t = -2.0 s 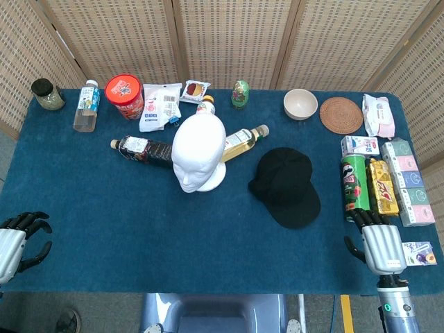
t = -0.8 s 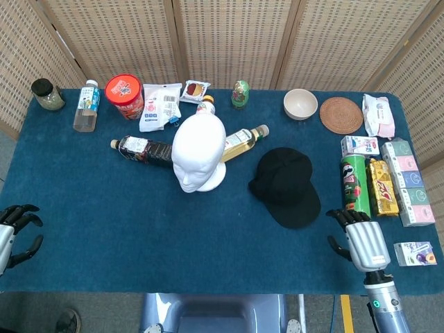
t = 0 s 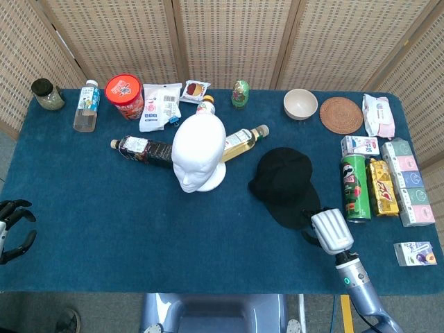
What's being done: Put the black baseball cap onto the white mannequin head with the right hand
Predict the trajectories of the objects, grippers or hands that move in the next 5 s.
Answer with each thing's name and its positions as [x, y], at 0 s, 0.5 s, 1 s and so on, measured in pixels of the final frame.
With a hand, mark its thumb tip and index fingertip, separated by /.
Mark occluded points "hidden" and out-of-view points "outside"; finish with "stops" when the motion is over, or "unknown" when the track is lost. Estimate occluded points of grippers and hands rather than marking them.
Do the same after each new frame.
black baseball cap: [286, 187] [286, 187] [286, 187] [285, 184] [282, 178] [279, 164] [276, 155] [275, 151] [274, 148] [279, 146] [276, 156]
left robot hand: [35, 231]/[35, 221] [34, 232]/[34, 222] [35, 232]/[35, 222] [33, 233]/[32, 223] [30, 235]/[29, 224] [29, 235]/[28, 224] [26, 236]/[25, 225] [23, 237]/[22, 226] [24, 237]/[22, 226] [29, 237]/[28, 226] [35, 234]/[35, 224]
right robot hand: [303, 232]/[302, 212] [304, 228]/[300, 212] [304, 223]/[300, 212] [303, 218]/[298, 206] [303, 209]/[300, 197] [306, 192]/[305, 181] [304, 183]/[302, 172] [302, 179]/[300, 168] [298, 178]/[296, 169] [301, 173]/[301, 166] [308, 170]/[304, 160]

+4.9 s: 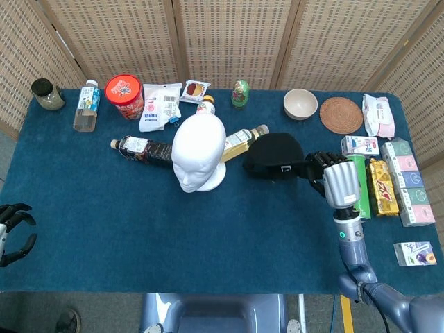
black baseball cap: [276, 157] [273, 152] [274, 137] [274, 121] [264, 106] [243, 95] [219, 91] [206, 92] [201, 96] [202, 96] [200, 103]
left robot hand: [35, 234]/[35, 224] [37, 234]/[37, 224] [38, 235]/[37, 225] [39, 236]/[39, 225] [40, 237]/[40, 227] [39, 239]/[39, 229] [36, 240]/[36, 229] [33, 239]/[32, 230] stops
right robot hand: [308, 172]/[305, 162] [307, 162]/[304, 149] [307, 148]/[304, 134] [306, 133]/[303, 118] [296, 119]/[293, 102] [273, 111]/[270, 92] [244, 113]/[239, 95] [222, 116]/[218, 99] [216, 115]/[212, 99] [218, 115]/[213, 99] [223, 119]/[218, 104]

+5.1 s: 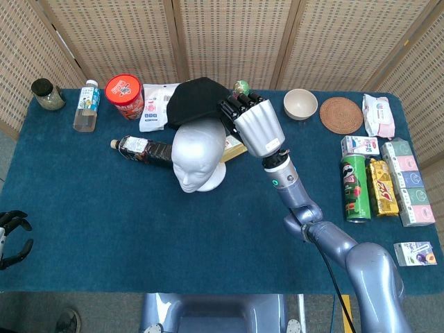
black baseball cap: [200, 104] [203, 115] [203, 129] [202, 139] [200, 146] [201, 153] stops
right robot hand: [224, 120]/[219, 105] [225, 139]/[221, 127] [223, 158]/[218, 149] [218, 171]/[212, 162] [212, 178]/[206, 170] [212, 184]/[206, 177] [213, 185]/[207, 178] [212, 186]/[196, 171] [221, 186]/[206, 171] [266, 191]/[253, 173] [312, 188]/[308, 176]

